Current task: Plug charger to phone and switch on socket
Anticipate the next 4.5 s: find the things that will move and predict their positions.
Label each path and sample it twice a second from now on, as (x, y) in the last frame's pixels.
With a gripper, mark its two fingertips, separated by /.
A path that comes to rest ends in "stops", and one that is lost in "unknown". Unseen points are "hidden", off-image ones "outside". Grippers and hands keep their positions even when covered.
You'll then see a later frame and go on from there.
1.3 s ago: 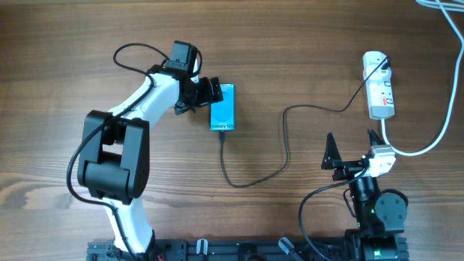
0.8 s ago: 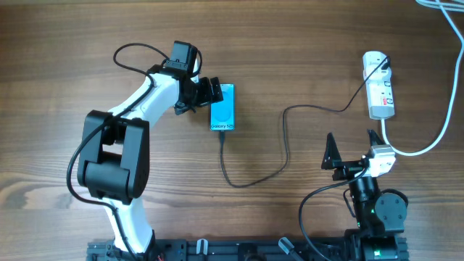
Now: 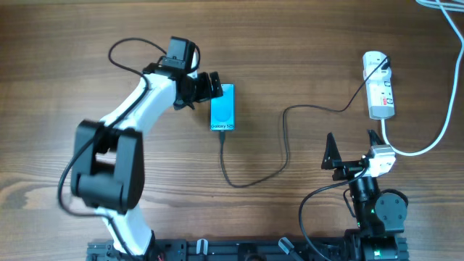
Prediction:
robot's left gripper: (192, 99)/(222, 90) (173, 76)/(208, 68) (165, 106)/(198, 102) (161, 146)/(190, 139) (154, 159)/(183, 150) (128, 145)/(159, 136) (125, 139)/(161, 137) stops

